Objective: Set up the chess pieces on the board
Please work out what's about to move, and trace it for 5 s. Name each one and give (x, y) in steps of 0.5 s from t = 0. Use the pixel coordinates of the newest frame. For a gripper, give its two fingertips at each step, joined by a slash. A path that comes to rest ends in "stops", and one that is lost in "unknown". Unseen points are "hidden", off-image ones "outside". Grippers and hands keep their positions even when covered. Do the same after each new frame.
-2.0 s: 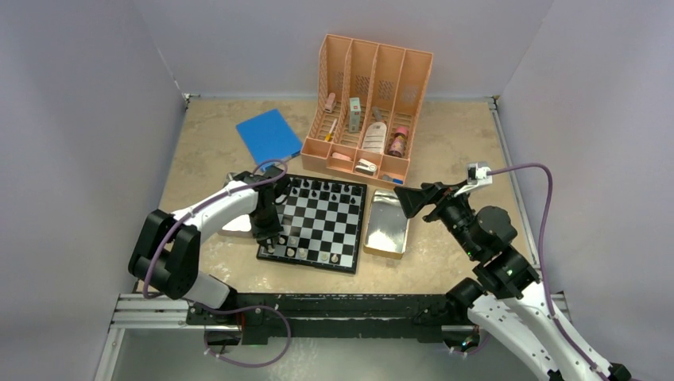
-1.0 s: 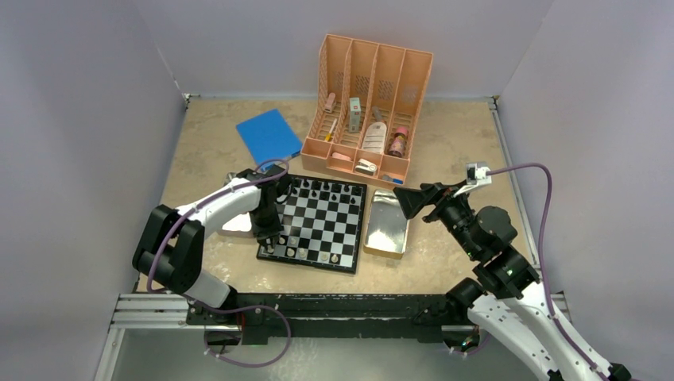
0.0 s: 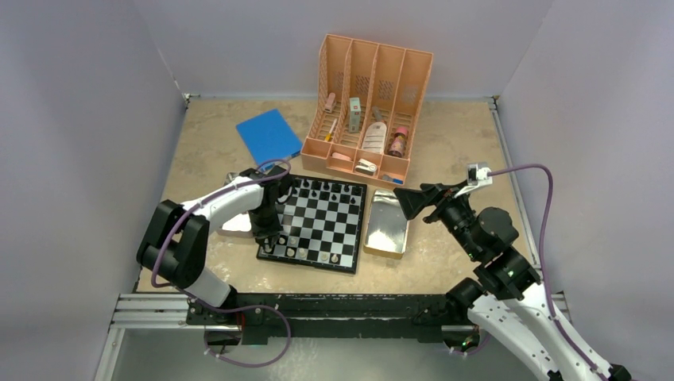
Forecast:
robot's left gripper: (265, 246)/(269, 246) (266, 245)/(271, 244) (266, 240)/(272, 238) (250, 205)/(256, 202) (238, 187)/(243, 185) (243, 203)/(248, 201) (243, 210)/(249, 208) (243, 211)/(249, 209) (244, 216)/(250, 214) (244, 208)/(249, 207) (261, 173)/(265, 172)

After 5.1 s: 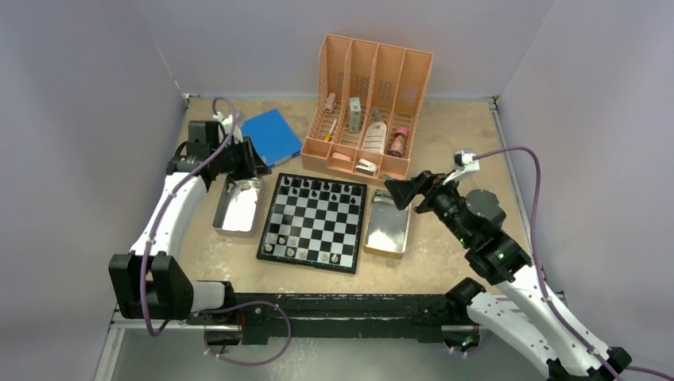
tall white chess piece: hidden (305, 189) (311, 197) (313, 197) (317, 195) (321, 195) (320, 212) hidden hidden hidden hidden
robot's left gripper: (267, 172)/(271, 171) (303, 192)/(306, 195) (310, 203)/(312, 207) (312, 205)/(314, 209) (312, 205)/(314, 209) (303, 200)/(310, 211) (276, 186)/(291, 194) (245, 188)/(265, 189) (223, 187)/(244, 186) stops
robot's right gripper: (386, 180)/(410, 177) (360, 174)/(370, 170) (320, 191)/(329, 186) (307, 195)/(316, 190) (310, 194)/(312, 192) (323, 182)/(326, 181) (319, 205)/(321, 203) (308, 235)/(310, 233) (309, 244)/(312, 241) (311, 249)/(314, 247) (309, 249)/(312, 247)

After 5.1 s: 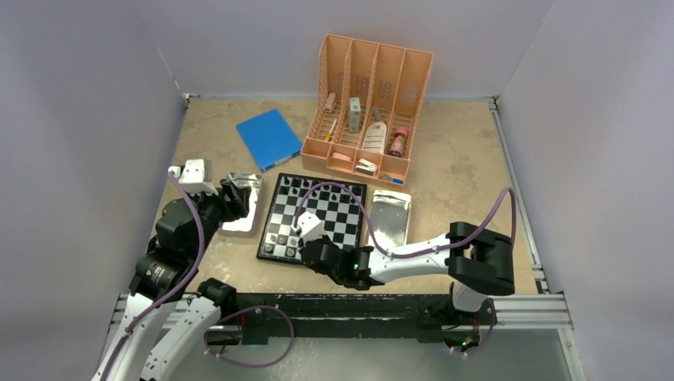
robot's left gripper: (228, 187)/(249, 187) (228, 187)/(250, 187) (230, 187)/(251, 187) (232, 188)/(253, 188) (232, 188)/(253, 188) (232, 188)/(253, 188) (232, 188)/(253, 188) (232, 188)/(253, 188) (232, 188)/(253, 188) (232, 188)/(253, 188) (244, 191)/(261, 190)
robot's right gripper: (308, 250)/(311, 247) (306, 253)/(312, 248) (304, 253)/(312, 246) (303, 251)/(315, 241) (305, 255)/(318, 243) (308, 254)/(321, 242) (308, 252)/(320, 241) (307, 253)/(320, 241) (308, 255)/(322, 242) (309, 256)/(322, 243) (300, 249)/(317, 233)

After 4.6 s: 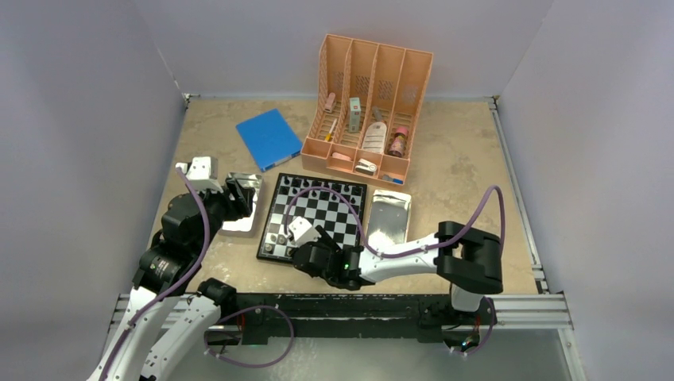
robot's left gripper: (232, 188)/(253, 188) (248, 194)/(265, 193) (240, 184)/(246, 182) (247, 180)/(250, 178) (253, 178)/(256, 177) (254, 178)/(257, 177) (254, 180)/(257, 178) (254, 181)/(256, 180) (250, 182)/(252, 181) (250, 171)/(251, 171) (284, 180)/(285, 180)
robot's right gripper: (307, 256)/(321, 242) (304, 245)/(321, 230) (327, 236)/(343, 222) (332, 233)/(348, 220) (331, 234)/(347, 221) (333, 232)/(349, 220) (337, 232)/(352, 219) (339, 231)/(355, 219) (339, 231)/(355, 219) (338, 232)/(355, 221) (344, 229)/(362, 220)

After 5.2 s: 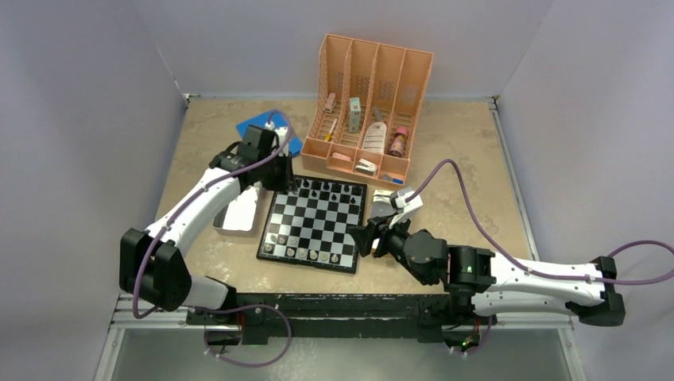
robot's left gripper: (296, 188)/(297, 189) (306, 225)/(307, 225) (306, 237)/(307, 238) (304, 242)/(306, 243) (303, 243)/(307, 243) (304, 238)/(311, 239) (290, 187)/(298, 186) (241, 170)/(246, 167) (239, 183)/(243, 181) stops

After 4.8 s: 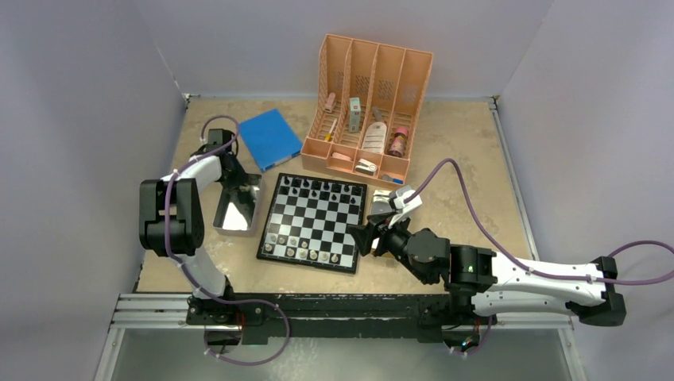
white chess piece: (245, 187) (246, 188) (246, 188) (246, 188) (245, 187) (250, 183) (264, 187) (277, 201) (285, 209) (288, 211) hidden
robot's left gripper: (239, 188)/(245, 184) (241, 186)/(245, 184) (240, 188)/(247, 184) (244, 186)/(247, 185) (244, 190)/(247, 189) (246, 181)/(249, 180) (264, 183)/(267, 181) (277, 198)/(279, 197) (282, 205)/(284, 205) (280, 204)/(282, 203) (268, 192)/(273, 191)
robot's right gripper: (348, 226)/(366, 216) (350, 225)/(367, 216) (350, 225)/(368, 215) (351, 225)/(369, 215) (350, 225)/(368, 215) (331, 224)/(348, 213) (301, 224)/(313, 206) (294, 212)/(298, 199) (285, 213)/(285, 201) (290, 208)/(293, 195) (301, 196)/(311, 184)

